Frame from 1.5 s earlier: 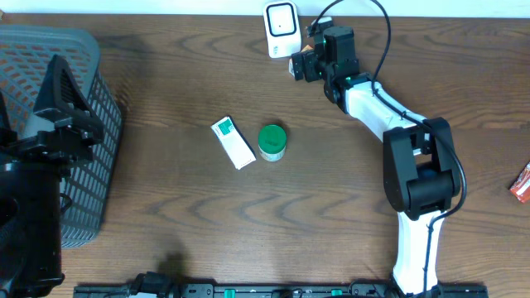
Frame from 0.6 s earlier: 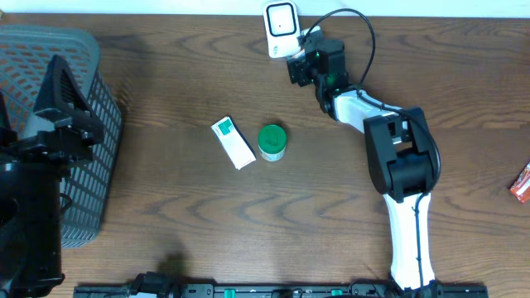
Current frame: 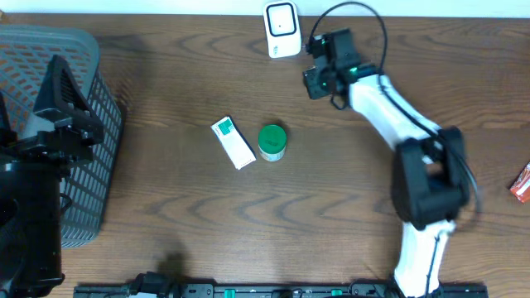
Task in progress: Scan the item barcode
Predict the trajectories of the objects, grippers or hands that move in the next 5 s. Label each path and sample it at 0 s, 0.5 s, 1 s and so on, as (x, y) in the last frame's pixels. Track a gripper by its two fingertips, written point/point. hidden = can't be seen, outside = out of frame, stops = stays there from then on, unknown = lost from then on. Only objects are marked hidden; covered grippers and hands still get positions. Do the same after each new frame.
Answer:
small orange box: hidden hidden hidden (322, 142) (311, 148) (313, 147) (315, 146) (315, 146) (316, 148) (320, 153) (306, 123)
robot's right gripper: (308, 82)/(325, 76) (313, 129)/(352, 124) (332, 112)/(332, 112) (340, 144)/(340, 144) (312, 163)/(312, 163) (295, 134)/(332, 135) (292, 140)/(325, 126) (293, 143)/(325, 127) (300, 148)/(324, 135) (306, 154)/(325, 146) (289, 141)/(310, 139)

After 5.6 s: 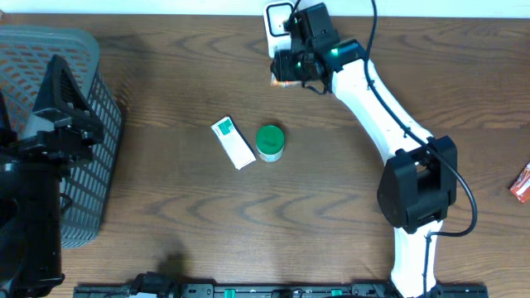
small orange box: (285, 75) (283, 35) (286, 15) (285, 17) hidden (494, 117) (503, 162) (499, 181) stops
robot's right gripper: (273, 65)/(289, 64) (275, 28)/(288, 28) outside (278, 3)/(290, 3) (299, 12)/(313, 11) (472, 73)/(490, 76) (505, 154)/(526, 166) (504, 112)/outside (365, 84)/(396, 111) (275, 100)/(308, 130) (258, 113)/(284, 143)

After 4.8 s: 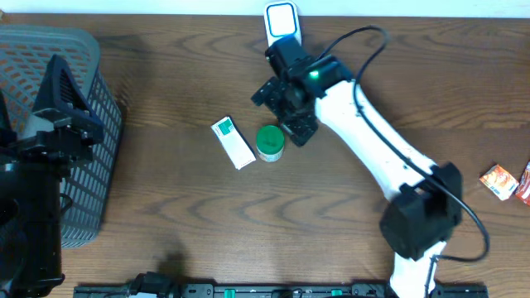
white jar with green lid: (270, 142) (270, 142) (270, 143) (275, 145) (285, 144) (285, 144) (285, 144) (286, 146) (289, 150) (295, 153) (301, 153)
robot's right gripper: (260, 106)/(289, 136) (254, 121)/(280, 150) (251, 142)/(276, 167) (257, 152)/(278, 161) (270, 142)/(308, 133) (264, 124)/(303, 144) (270, 129)/(293, 160) (277, 140)/(291, 161) (277, 146)/(295, 159) (293, 157)/(325, 148) (283, 146)/(322, 164)

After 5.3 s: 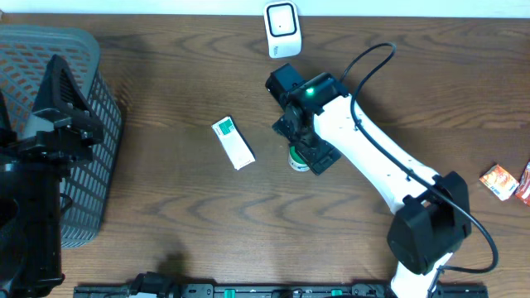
white jar with green lid: (301, 153) (301, 153) (301, 151) (302, 148) (302, 147) (302, 147) (304, 147) (306, 148) (305, 149) (301, 154) (286, 104)
robot's right gripper: (289, 136)/(317, 167) (287, 142)/(307, 169) (289, 148)/(306, 163) (287, 155)/(326, 154) (284, 137)/(319, 155) (286, 141)/(319, 161) (288, 149)/(314, 166) (291, 149)/(314, 164) (294, 150)/(315, 163) (287, 152)/(307, 165) (266, 104)/(289, 110)

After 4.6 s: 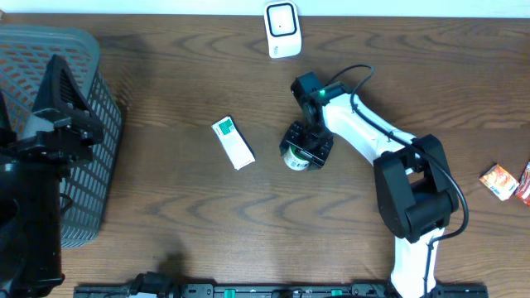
white jar with green lid: (300, 155) (282, 91) (290, 35) (285, 13) (289, 12) (290, 23) hidden hidden hidden (467, 149) hidden
robot's right gripper: (284, 155)/(305, 167) (266, 91)/(290, 95) (278, 40)/(302, 41) (274, 15)/(297, 15) (279, 16)/(301, 18) (281, 28)/(304, 29) (386, 36)/(416, 42) (472, 109)/(493, 126) (455, 141)/(471, 161) (459, 132)/(480, 165) (343, 62)/(383, 79)

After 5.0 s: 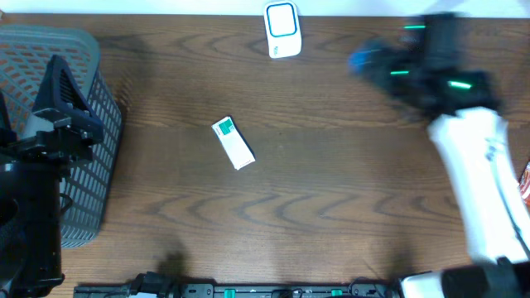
white and green flat box: (234, 142) (234, 142) (234, 142) (233, 143) (233, 143) (234, 145) (236, 147) (238, 149) (249, 155) (258, 160) (258, 160)
robot's right gripper: (343, 62)/(383, 79) (227, 147)/(262, 135) (224, 166)/(257, 151) (239, 165)/(261, 155) (277, 166)/(292, 159) (234, 115)/(234, 115) (221, 106)/(221, 106) (221, 128)/(221, 128) (229, 168)/(229, 168) (267, 177)/(267, 177) (230, 162)/(230, 162)

